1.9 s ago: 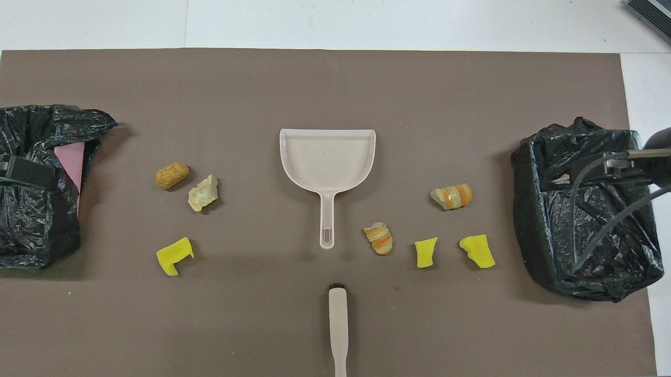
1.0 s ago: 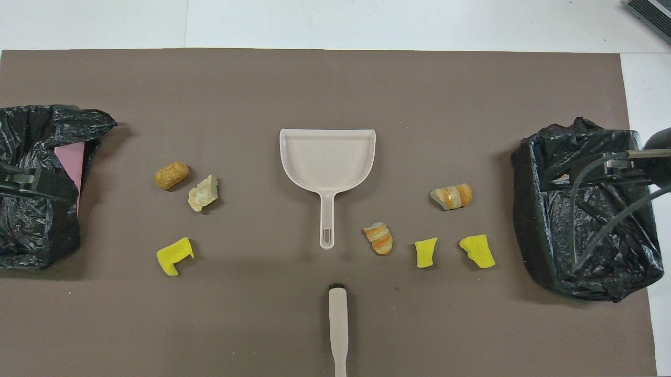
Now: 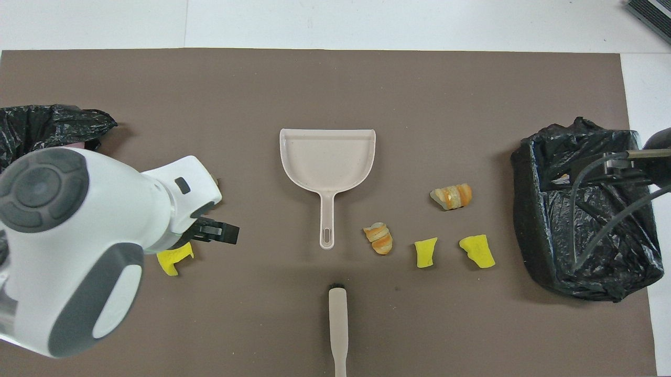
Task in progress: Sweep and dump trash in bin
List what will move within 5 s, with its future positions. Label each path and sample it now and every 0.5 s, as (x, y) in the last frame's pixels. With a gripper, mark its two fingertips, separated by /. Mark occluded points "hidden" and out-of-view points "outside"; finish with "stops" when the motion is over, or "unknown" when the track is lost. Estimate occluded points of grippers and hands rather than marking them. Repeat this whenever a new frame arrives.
beige dustpan: (327, 171) (327, 171) (327, 171) (327, 171) (327, 171) (327, 171) (327, 171) (326, 171) (319, 169) (309, 166) (313, 172)
beige hand brush: (339, 343) (339, 343) (339, 343) (339, 343) (339, 343) (329, 342) (310, 335) (277, 315) (231, 293) (176, 281) (141, 289)
robot's left gripper: (242, 240)/(194, 232) (313, 285)/(269, 278) (353, 342)/(311, 337) outside/(325, 374) (359, 374)/(330, 373) (341, 365)/(330, 366) (311, 351)/(300, 352) (268, 323)/(258, 324) (226, 297)/(215, 298) (186, 299)/(174, 302) (156, 302)/(144, 309)
robot's right gripper: (636, 179)/(574, 179) (635, 178)/(574, 178) (567, 166)/(511, 165) (434, 178)/(387, 175) (377, 192)/(333, 190) (340, 210)/(300, 210) (342, 218)/(305, 218) (334, 218)/(319, 218) (335, 215)/(323, 217) (336, 210)/(325, 216) (366, 191)/(359, 202)

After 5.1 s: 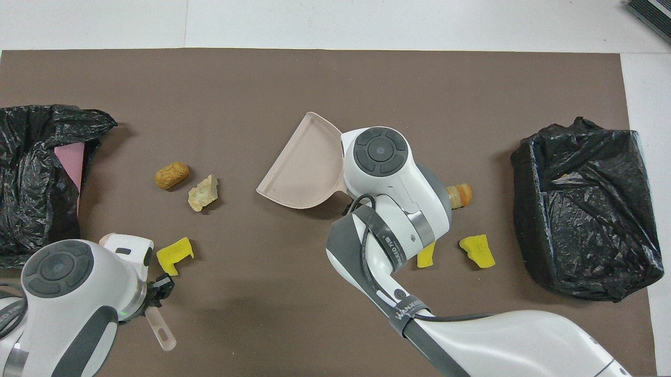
beige dustpan: (313, 173) (318, 182) (320, 192) (322, 199) stops
beige hand brush: (136, 290) (142, 284) (155, 248) (167, 217) (132, 206) (170, 207) (229, 212) (288, 224) (261, 221) (251, 245) (270, 258)
brown bread nugget: (172, 175) (172, 175) (172, 175) (172, 175) (175, 175) (198, 173) (254, 172) (318, 177) stops
pale croissant piece: (203, 193) (203, 193) (203, 193) (203, 193) (203, 193) (211, 194) (256, 202) (321, 220) stops
yellow L-shaped scrap: (174, 254) (174, 254) (193, 238) (211, 224) (211, 224) (215, 226) (231, 232) hidden (265, 230) (266, 230) (283, 221)
robot's left gripper: (154, 302)/(143, 309) (180, 283)/(169, 289) (193, 254)/(182, 257) (166, 235)/(154, 237) (136, 226)/(125, 227) (188, 228)/(177, 228) (260, 237)/(250, 236) (292, 244)/(282, 242) (250, 251)/(238, 254) (239, 285)/(229, 290) (293, 273)/(284, 277)
robot's right gripper: (367, 190)/(361, 202) (374, 188)/(373, 201) stops

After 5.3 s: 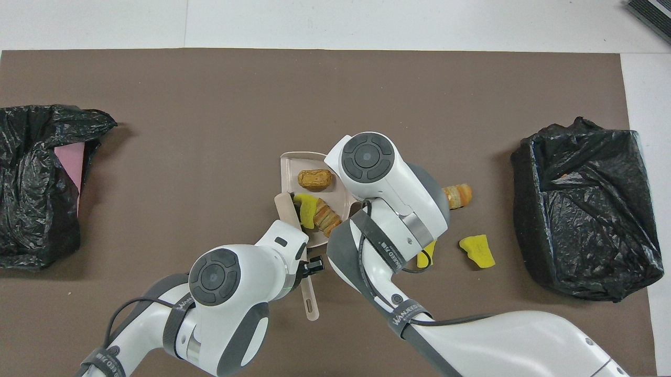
beige dustpan: (322, 199) (323, 199) (337, 188) (387, 169) (484, 169) (562, 182) (608, 199) (641, 216) (641, 220) (632, 217) (636, 216)
beige hand brush: (297, 251) (270, 244) (264, 253) (278, 284) (288, 304) stops
brown bread nugget: (315, 179) (315, 178) (329, 167) (379, 148) (472, 146) (547, 159) (595, 177) (630, 195) (609, 197) (557, 192) (557, 192)
pale croissant piece: (327, 218) (328, 217) (342, 207) (392, 191) (488, 193) (565, 206) (614, 223) (650, 239) (632, 243) (585, 243) (587, 243)
yellow L-shaped scrap: (306, 209) (301, 209) (312, 199) (360, 183) (456, 186) (534, 201) (582, 219) (617, 234) (603, 234) (564, 226) (564, 226)
robot's left gripper: (312, 268)/(302, 271) (286, 257)/(277, 260) (267, 266)/(256, 269) (292, 305)/(281, 306) (301, 329)/(291, 330) (304, 291)/(270, 301) (282, 212)/(245, 228) (227, 165)/(186, 176) (152, 159)/(107, 161) (79, 164)/(28, 162) (66, 172)/(11, 171)
robot's right gripper: (375, 188)/(376, 201) (375, 188)/(376, 201) (384, 182)/(385, 195) (448, 153)/(449, 167) (551, 151)/(554, 166) (665, 173)/(669, 189) outside outside outside outside outside

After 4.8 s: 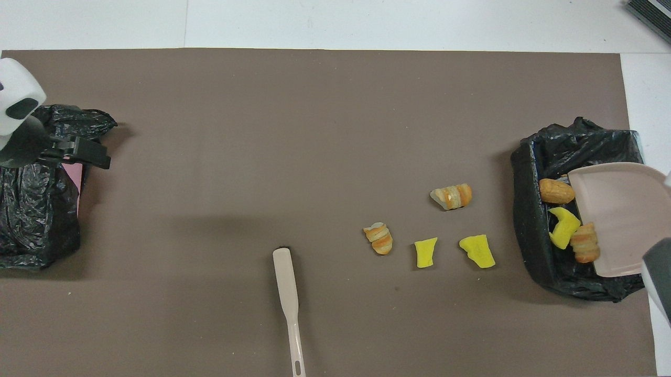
beige dustpan: (632, 217) (641, 214) (646, 211) (636, 185) (596, 161) (550, 145) (460, 137) (368, 130) (324, 136) (305, 138) (294, 147)
robot's left gripper: (72, 164)/(19, 164) (49, 178)/outside (53, 187)/outside (54, 190)/outside (52, 188)/outside (49, 188)/outside (49, 188)/outside (49, 188)/outside (51, 188)/outside (63, 189)/(4, 186) (77, 191)/(19, 187)
robot's right gripper: outside outside outside outside outside (611, 136)/(607, 153) (498, 152)/(487, 164) (413, 173)/(398, 179) (345, 183)/(331, 186) (317, 187)/(304, 188) (301, 194)/(288, 195)

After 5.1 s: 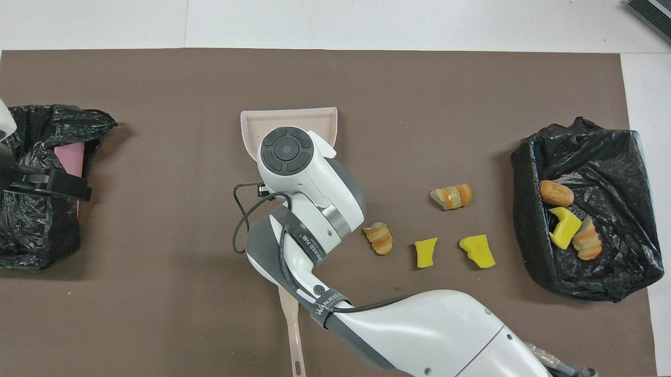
beige dustpan: (290, 150) (291, 150) (291, 150) (291, 150) (291, 150) (291, 150) (291, 150) (293, 149) (284, 144) (266, 136) (257, 154)
beige hand brush: (289, 307) (289, 307) (289, 307) (289, 307) (289, 307) (289, 307) (289, 307) (288, 307) (308, 301) (339, 291) (389, 276)
robot's left gripper: (84, 193)/(27, 188) (114, 182)/(59, 176) (150, 167)/(99, 161) (198, 157)/(151, 152) (262, 159)/(219, 154) (299, 173)/(259, 171) (306, 189)/(275, 187) (301, 196)/(286, 195) (292, 183)/(279, 183) (254, 175)/(240, 172) (205, 197)/(194, 188)
robot's right gripper: (300, 196)/(287, 196) (305, 195)/(283, 195) (313, 212)/(274, 213) (313, 288)/(272, 295) (320, 341)/(280, 351) (321, 355)/(286, 365) (310, 356)/(294, 361) (307, 357)/(295, 360) (317, 366)/(305, 369) (342, 361)/(329, 363) (391, 321)/(379, 320)

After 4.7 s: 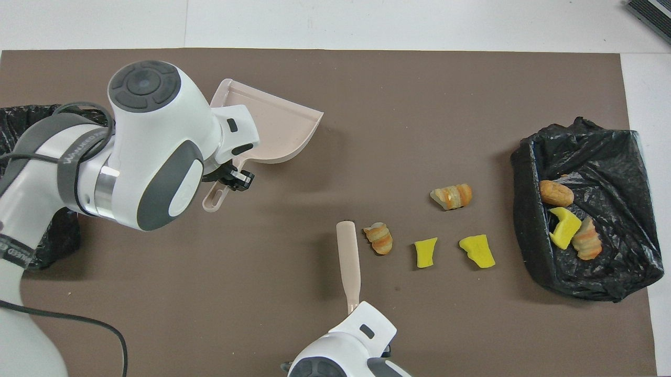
beige dustpan: (259, 133) (256, 169) (253, 204) (278, 239) (306, 248) (318, 249) (327, 251) (327, 251) (330, 240) (329, 227) (321, 210)
beige hand brush: (352, 287) (415, 267) (477, 248) (492, 261) (489, 277) (461, 271) (423, 265) (410, 266) (392, 258) (395, 243) (451, 210)
orange-striped croissant piece: (379, 238) (379, 238) (379, 238) (379, 238) (379, 238) (378, 238) (377, 238) (373, 238) (352, 217) (335, 195) (322, 179)
small yellow scrap: (425, 252) hidden hidden (425, 252) (425, 252) (423, 252) (400, 249) (390, 253) (356, 248) (330, 237) (319, 221)
wide yellow scrap: (478, 250) hidden hidden (478, 250) (476, 254) (449, 249) (412, 242) (400, 244) (370, 238) (346, 226) (335, 209)
robot's left gripper: (235, 184)/(222, 178) (193, 212)/(185, 200) (185, 228)/(181, 214) (219, 259)/(218, 244) (247, 264)/(245, 251) (259, 264)/(258, 251) (268, 265)/(266, 252) (272, 268)/(271, 254) (279, 262)/(277, 249) (276, 242)/(272, 229) (263, 227)/(259, 214)
robot's right gripper: (360, 344)/(348, 345) (422, 306)/(410, 304) (477, 291)/(465, 288) (494, 311)/(481, 308) (499, 331)/(487, 329) (466, 318)/(453, 316) (426, 311)/(414, 309) (390, 318)/(378, 317) (367, 318)/(355, 317) (402, 292)/(390, 291) (466, 250)/(454, 251)

